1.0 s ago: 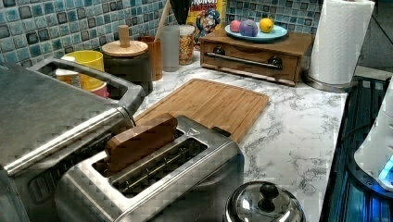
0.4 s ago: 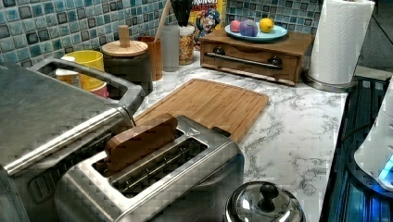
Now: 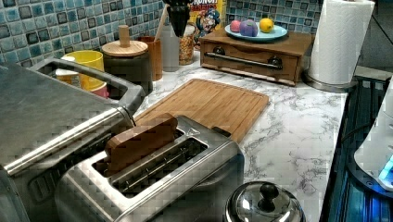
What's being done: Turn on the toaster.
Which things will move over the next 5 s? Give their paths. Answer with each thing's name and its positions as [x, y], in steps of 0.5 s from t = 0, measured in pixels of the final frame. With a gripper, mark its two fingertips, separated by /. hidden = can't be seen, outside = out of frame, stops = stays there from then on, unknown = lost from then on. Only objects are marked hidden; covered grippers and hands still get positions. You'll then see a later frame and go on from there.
brown toy bread slice: [142, 148] [142, 148] [142, 148] [142, 148] [142, 148] [142, 148] [142, 148] [142, 148] [142, 148] [142, 159] [142, 161]
black robot gripper: [179, 37]/[181, 36] [183, 55]/[185, 54] [189, 66]/[190, 65] [205, 86]/[207, 85] [235, 105]/[236, 103] [228, 115]/[230, 113] [215, 118]/[217, 116] [216, 123]/[218, 121] [217, 128]/[219, 126] [220, 143]/[222, 141] [219, 145]/[221, 143]

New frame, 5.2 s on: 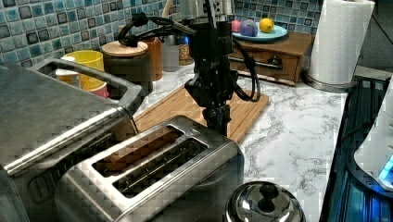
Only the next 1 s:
brown toy bread slice: [142, 161] [141, 169] [141, 173]
black robot gripper: [219, 145]/[220, 144] [219, 155]/[220, 153] [219, 159]/[221, 158]

